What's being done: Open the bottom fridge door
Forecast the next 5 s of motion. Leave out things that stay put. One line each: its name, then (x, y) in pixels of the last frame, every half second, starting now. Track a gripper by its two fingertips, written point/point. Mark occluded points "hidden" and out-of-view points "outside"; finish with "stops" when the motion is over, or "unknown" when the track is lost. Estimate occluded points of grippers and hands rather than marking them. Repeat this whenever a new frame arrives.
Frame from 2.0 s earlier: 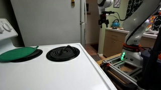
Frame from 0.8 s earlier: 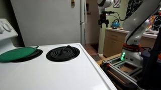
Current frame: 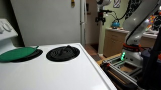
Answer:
gripper: (103, 25)/(98, 26) (102, 25)/(98, 25) (97, 25)/(95, 26) (96, 25)/(95, 27) (95, 25)/(94, 26) (90, 25)/(91, 26) (88, 25)/(90, 26) (88, 25)/(90, 26) (87, 26)/(89, 27) (85, 26)/(88, 26) (85, 26)/(87, 26)

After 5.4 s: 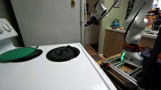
white lower fridge door: (83, 40) (83, 40) (83, 40) (84, 40) (86, 41) (88, 41) (89, 41) stops
gripper: (85, 26)/(86, 26) (85, 26)/(86, 26) (85, 26)/(86, 26) (86, 26)/(87, 26) (92, 26)/(93, 27) (95, 26)/(97, 27) (99, 25)/(101, 26) (102, 22)/(104, 23) (102, 22)/(104, 23) (104, 21)/(105, 21) (104, 18)/(106, 18)

